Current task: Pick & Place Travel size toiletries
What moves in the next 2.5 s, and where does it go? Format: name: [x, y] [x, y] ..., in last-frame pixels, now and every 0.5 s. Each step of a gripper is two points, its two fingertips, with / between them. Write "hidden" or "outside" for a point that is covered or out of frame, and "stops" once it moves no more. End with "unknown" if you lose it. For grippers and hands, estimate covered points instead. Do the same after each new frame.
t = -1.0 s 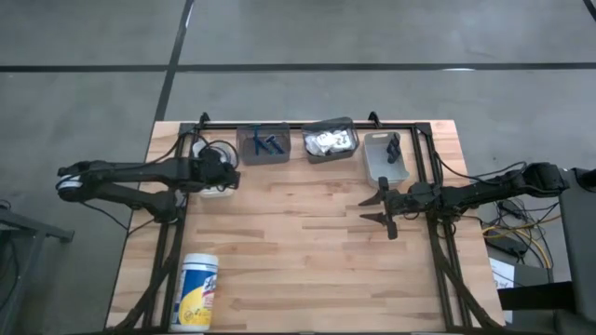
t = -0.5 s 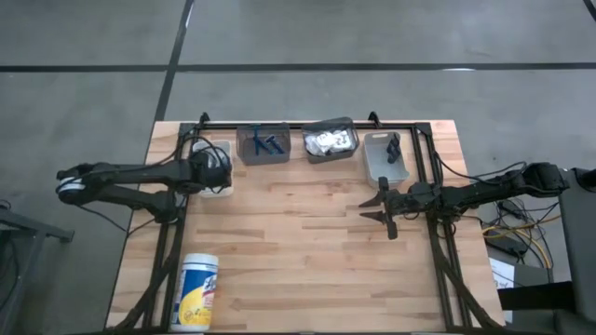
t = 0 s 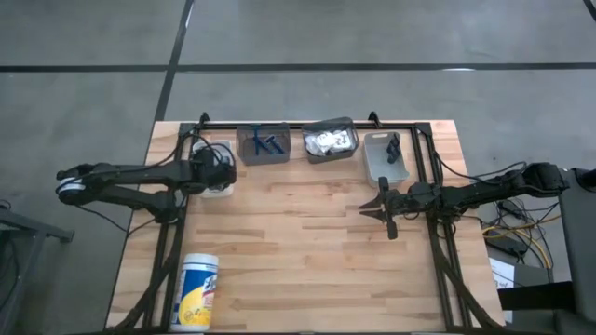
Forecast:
robot's left gripper: [208, 166]/[222, 166] [217, 160]/[231, 163] [260, 174]/[266, 186] [270, 184]/[272, 199] [257, 191]/[256, 206] [252, 192]/[251, 207]

